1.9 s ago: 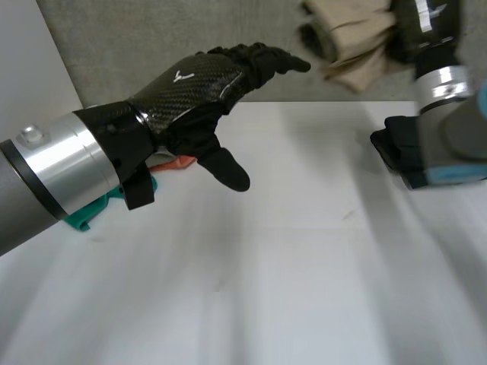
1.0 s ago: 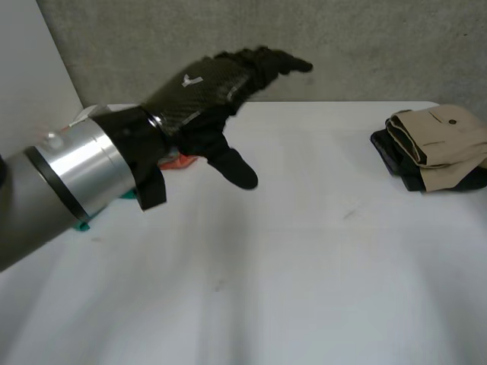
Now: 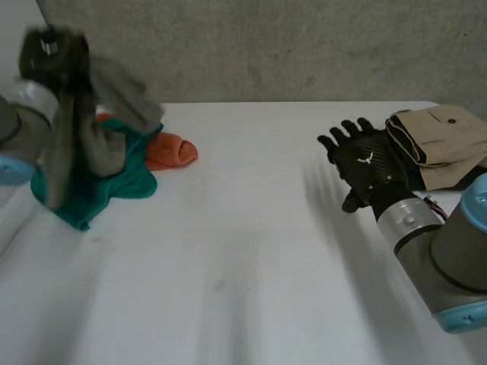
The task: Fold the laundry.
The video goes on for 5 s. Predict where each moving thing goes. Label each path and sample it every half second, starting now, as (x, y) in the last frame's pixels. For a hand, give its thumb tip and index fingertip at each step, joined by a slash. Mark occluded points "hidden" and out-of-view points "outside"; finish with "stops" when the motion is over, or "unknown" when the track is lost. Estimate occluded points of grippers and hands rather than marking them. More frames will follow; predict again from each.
gray towel: (96, 122) (275, 232) (268, 249) (260, 230) (256, 223) (251, 218) (248, 221) (245, 221) (237, 215) (228, 207) (231, 214)
left robot hand: (82, 88)/(88, 67) (234, 240)/(266, 170) (178, 229)/(208, 154) (208, 205)/(223, 186) (184, 232)/(198, 210) (166, 250)/(187, 209) (193, 259)/(229, 203) (186, 244)/(210, 211) (157, 205)/(172, 179) (137, 170)/(148, 143) (142, 213)/(152, 187)
right robot hand: (346, 209)/(320, 138) (370, 191)/(352, 116) (348, 241)/(317, 173) (300, 209)/(288, 181) (288, 246)/(261, 198) (290, 253)/(255, 185) (330, 224)/(301, 152) (320, 214)/(274, 162) (305, 176)/(257, 132) (303, 137)/(271, 89) (275, 240)/(231, 220)

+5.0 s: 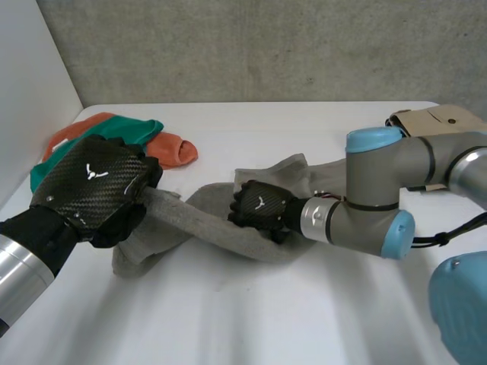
gray towel: (231, 214) (222, 53) (238, 110) (254, 167) (250, 171) (268, 221) (269, 131) (264, 169) (260, 249) (258, 250) (256, 233)
left robot hand: (142, 213)/(152, 187) (67, 12)/(79, 0) (101, 97)/(112, 82) (135, 182)/(146, 163) (137, 179)/(144, 159) (118, 262)/(134, 244) (97, 96)/(113, 70) (95, 172)/(114, 148) (98, 325)/(120, 306) (110, 307)/(135, 273) (123, 246)/(151, 192)
right robot hand: (275, 240)/(231, 220) (396, 0)/(384, 0) (384, 104)/(373, 82) (372, 207)/(362, 163) (366, 220)/(357, 191) (420, 231)/(397, 208) (431, 81)/(420, 54) (439, 142)/(419, 116) (450, 266)/(415, 242) (436, 261)/(407, 224) (416, 224)/(398, 168)

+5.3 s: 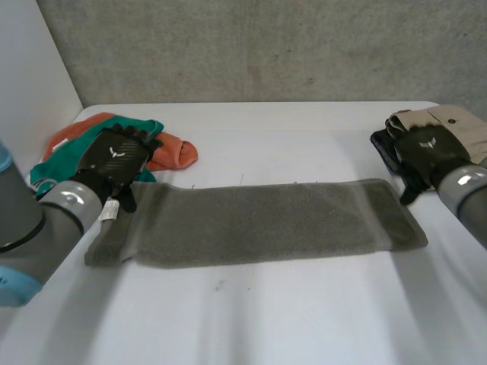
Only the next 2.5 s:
gray towel: (256, 222) (271, 222) (286, 222) (254, 240) (229, 239) (224, 249)
left robot hand: (132, 209)/(161, 144) (132, 213)/(160, 144) (133, 217)/(159, 144) (140, 221)/(169, 145) (141, 216)/(170, 138) (191, 246)/(218, 170)
right robot hand: (404, 202)/(393, 135) (365, 204)/(343, 150) (326, 206)/(292, 164) (293, 267)/(256, 208) (243, 281)/(197, 226) (252, 260)/(226, 196)

